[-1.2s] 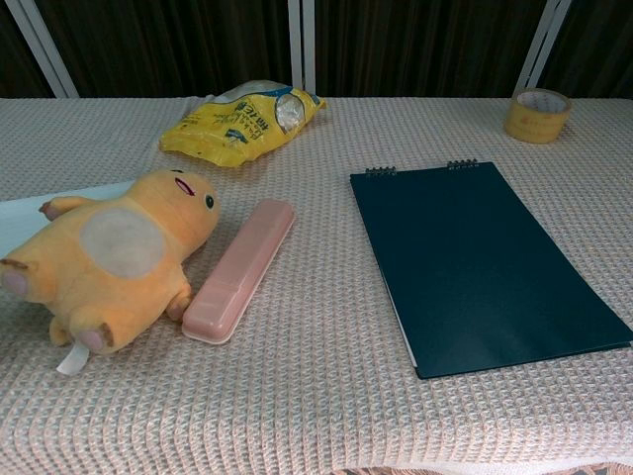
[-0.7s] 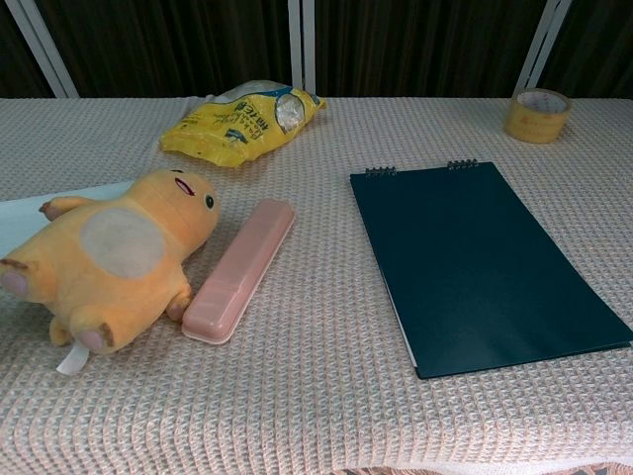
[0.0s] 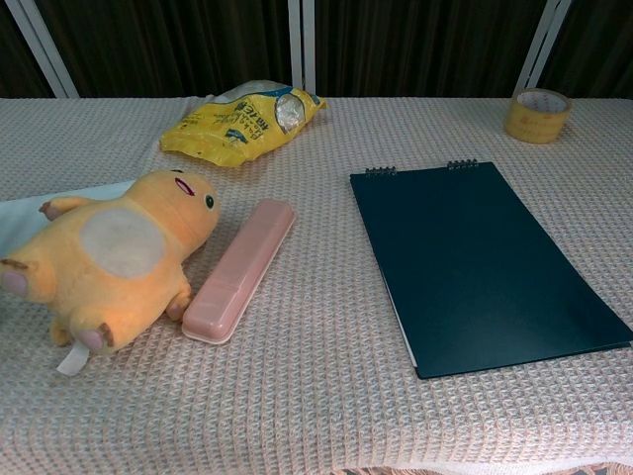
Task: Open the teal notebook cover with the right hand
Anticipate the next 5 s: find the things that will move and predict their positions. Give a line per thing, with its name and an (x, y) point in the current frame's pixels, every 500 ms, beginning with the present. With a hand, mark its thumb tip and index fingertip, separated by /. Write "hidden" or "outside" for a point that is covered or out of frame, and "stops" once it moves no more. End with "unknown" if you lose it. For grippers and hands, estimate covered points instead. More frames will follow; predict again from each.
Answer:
teal spiral notebook: (479, 269) (479, 269) (478, 268) (474, 264) (467, 259) (468, 253) (461, 227) (451, 196) (453, 237) (450, 233) (450, 233)
right black robot hand: outside (631, 348)/(577, 255) (606, 352)/(540, 273) (586, 340)/(545, 292) (574, 321)/(570, 309) (578, 193)/(580, 185) outside outside outside outside outside

